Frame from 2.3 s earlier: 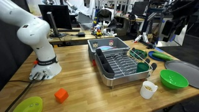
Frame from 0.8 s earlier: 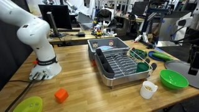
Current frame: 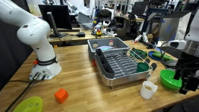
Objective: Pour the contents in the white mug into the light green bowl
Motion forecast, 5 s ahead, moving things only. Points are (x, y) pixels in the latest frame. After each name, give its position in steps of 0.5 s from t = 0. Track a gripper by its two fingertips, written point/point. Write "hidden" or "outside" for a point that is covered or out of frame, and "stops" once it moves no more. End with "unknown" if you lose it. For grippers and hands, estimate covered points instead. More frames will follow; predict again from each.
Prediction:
gripper: (175, 78)/(181, 91) (174, 81)/(180, 93) (173, 83)/(182, 97) (162, 82)/(173, 96) (158, 84)/(166, 97) (156, 83)/(163, 96) (154, 84)/(161, 96) (152, 86)/(159, 96) (152, 86)/(159, 95) (149, 83)/(156, 93) (149, 85)/(153, 91)

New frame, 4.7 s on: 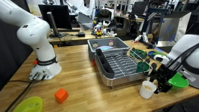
white mug: (148, 90) (146, 88) (147, 88) (150, 89) (154, 89) (168, 85) (183, 80) (190, 78) (189, 76) (193, 72) (197, 67)
beige cereal pieces: (148, 88) (147, 87) (147, 87) (151, 88) (154, 88) hidden hidden hidden hidden hidden hidden
gripper: (149, 83)/(155, 92) (150, 87)/(152, 90) (151, 90)/(152, 91) (157, 99)/(158, 100) (160, 90)/(161, 91) (172, 83)/(172, 85) (195, 81)/(196, 82) outside outside outside outside

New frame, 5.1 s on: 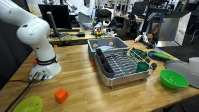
white mug: (197, 67) (195, 67) (193, 70) (194, 70) (194, 70) (193, 70) (194, 71) (195, 70) stops

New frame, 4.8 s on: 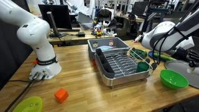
white mug: (195, 69) (194, 69) (194, 69) (195, 70) (192, 70) (192, 69) (194, 69) (194, 68) (194, 68) (192, 68) (191, 66)
beige cereal pieces: hidden hidden hidden (191, 72) (182, 75) (173, 79) (170, 81) stops

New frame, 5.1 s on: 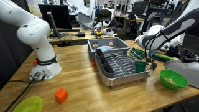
white mug: (191, 66) (193, 64) (189, 63) (187, 62) (187, 62) (181, 57) (167, 53) (159, 56) (156, 61) (155, 63) (155, 63)
gripper: outside outside outside (197, 61)/(197, 62) (197, 61)/(196, 62) (191, 57)/(190, 57) (174, 53)/(174, 54) (166, 56)/(166, 57) (163, 62)/(163, 62) (161, 62)/(161, 63) (161, 60)/(163, 63)

